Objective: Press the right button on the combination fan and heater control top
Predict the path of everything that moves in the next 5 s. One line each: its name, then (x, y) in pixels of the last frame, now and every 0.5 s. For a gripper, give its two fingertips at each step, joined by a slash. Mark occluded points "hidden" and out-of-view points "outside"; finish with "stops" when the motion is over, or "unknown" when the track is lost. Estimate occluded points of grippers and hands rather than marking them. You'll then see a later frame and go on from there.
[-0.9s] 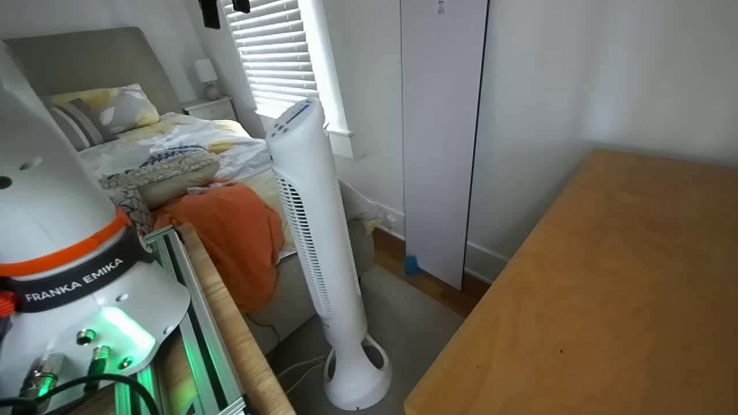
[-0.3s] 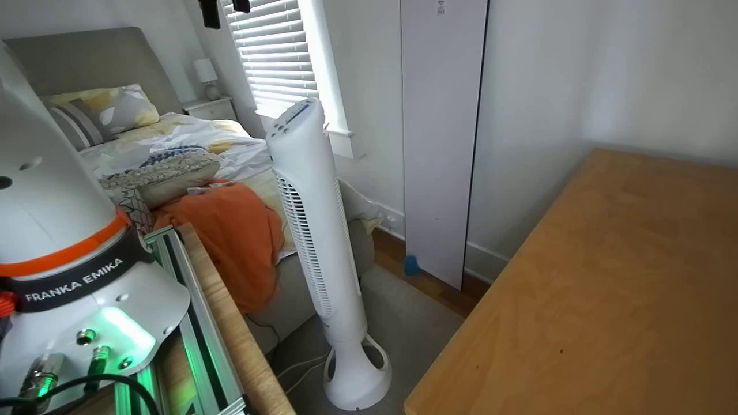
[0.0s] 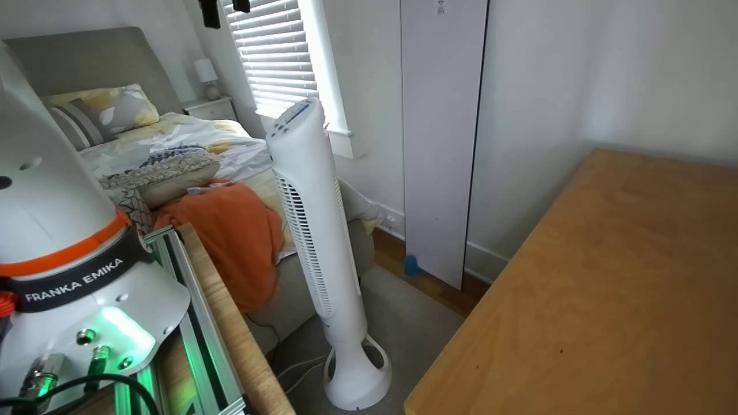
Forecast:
gripper: (243, 12)/(215, 28) (247, 36)/(215, 38) (255, 77)/(236, 72) (248, 102)/(247, 101) (264, 121)/(263, 121) (263, 123)/(263, 123) (273, 127)/(273, 127) (274, 131)/(274, 131) (280, 131)/(280, 131) stops

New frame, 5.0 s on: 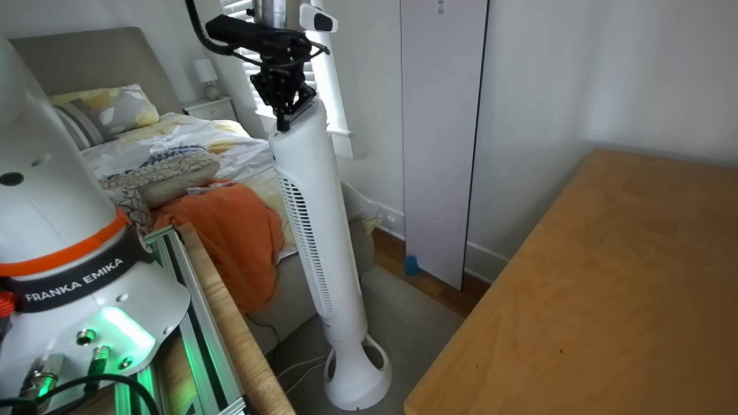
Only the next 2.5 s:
gripper: (284, 131)/(284, 131) (290, 131)/(290, 131) (286, 131)/(285, 131) (277, 125)/(277, 125) (254, 90)/(251, 89) (256, 50)/(233, 47)

